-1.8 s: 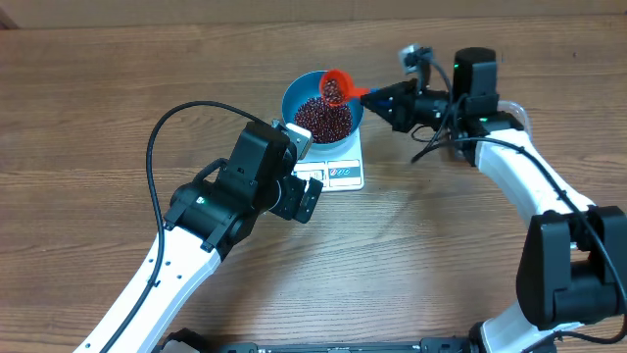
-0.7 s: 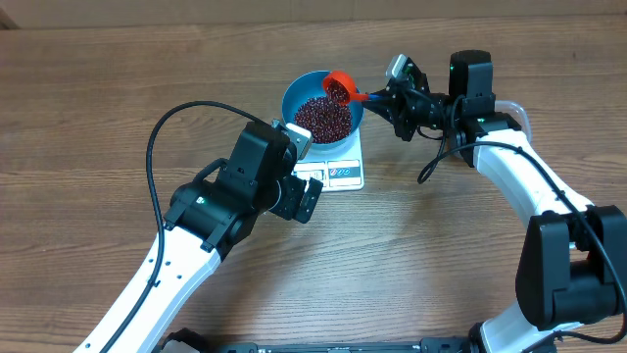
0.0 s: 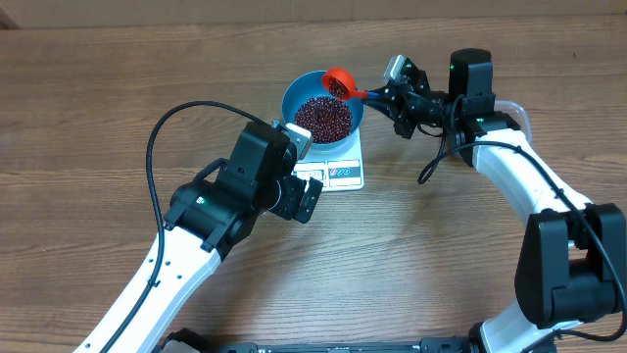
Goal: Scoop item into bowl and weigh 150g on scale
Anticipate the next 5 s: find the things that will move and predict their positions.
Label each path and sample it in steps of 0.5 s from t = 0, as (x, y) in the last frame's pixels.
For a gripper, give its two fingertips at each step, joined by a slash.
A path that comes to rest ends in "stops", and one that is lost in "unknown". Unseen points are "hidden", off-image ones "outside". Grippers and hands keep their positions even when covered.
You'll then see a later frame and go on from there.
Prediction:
red scoop with blue handle: (346, 85) (348, 78) (346, 83) (345, 87) (352, 89) (380, 84) (407, 79) (450, 83) (512, 109) (514, 121) (503, 124)
robot's right gripper: (370, 97)/(370, 97) (371, 91)/(371, 91) (373, 92)/(373, 92) (369, 97)/(369, 97) (370, 101)/(370, 101) (398, 83)/(398, 83) (405, 84)/(405, 84) (471, 99)/(471, 99) (527, 123)/(527, 123) (526, 130)/(526, 130) (511, 136)/(512, 136)

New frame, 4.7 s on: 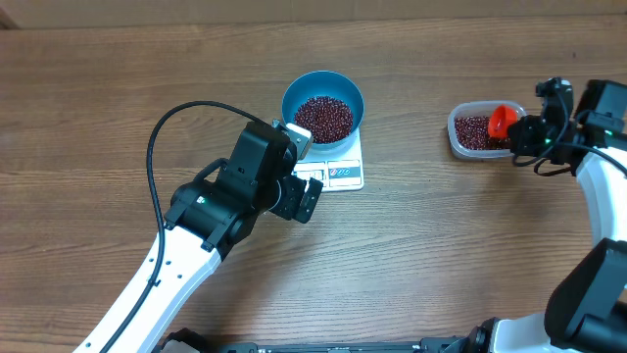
red scoop with blue handle: (506, 124) (500, 125) (493, 126) (487, 126) (483, 122) (480, 117) (467, 111) (417, 103) (381, 93) (365, 92) (354, 94)
robot's right gripper: (510, 131)/(510, 131) (509, 138)/(509, 138) (488, 134)/(488, 134) (492, 134)/(492, 134) (509, 137)/(509, 137) (504, 130)/(504, 131) (483, 123)/(483, 123) (435, 111)/(435, 111) (402, 101)/(402, 101) (372, 103)/(372, 103) (368, 105)/(368, 104)

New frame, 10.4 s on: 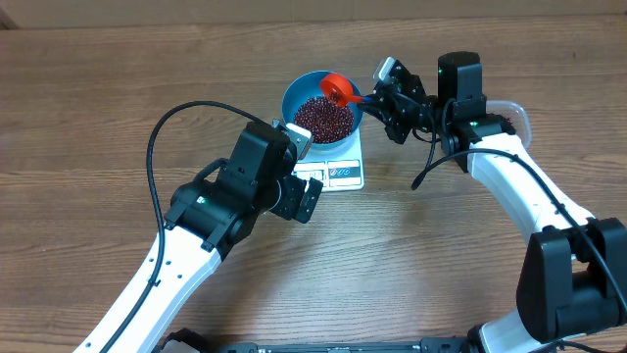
red scoop with blue handle: (343, 91) (344, 91) (346, 88) (349, 82) (367, 69) (452, 76) (476, 100) (487, 116) (486, 128) (494, 132) (492, 124)
robot's right gripper: (365, 102)/(365, 102) (365, 102)/(365, 102) (368, 100)/(368, 100) (370, 96)/(370, 96) (382, 86)/(382, 86) (469, 90)/(469, 90) (483, 111)/(483, 111) (493, 128)/(494, 128) (487, 141)/(487, 141) (490, 137)/(490, 137) (504, 132)/(504, 132)

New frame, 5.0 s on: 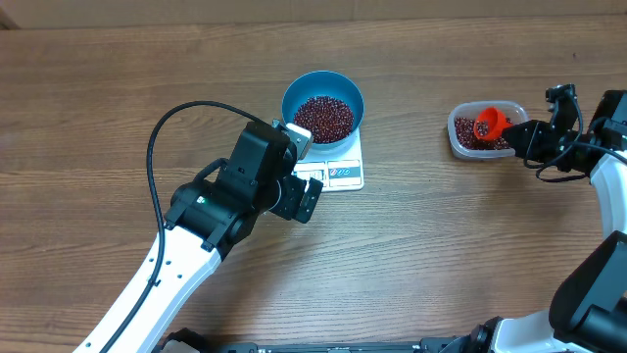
red scoop with blue handle: (495, 125) (447, 110) (404, 97) (384, 90) (363, 83) (351, 78) (352, 78) (349, 87) (350, 89) (350, 93) (350, 97)
robot's right gripper: (505, 134)/(505, 134) (486, 120)/(486, 120) (417, 105)/(417, 105) (373, 89)/(373, 89) (367, 89)/(367, 89) (372, 91)/(372, 91) (372, 91)/(372, 91) (370, 99)/(370, 99) stops

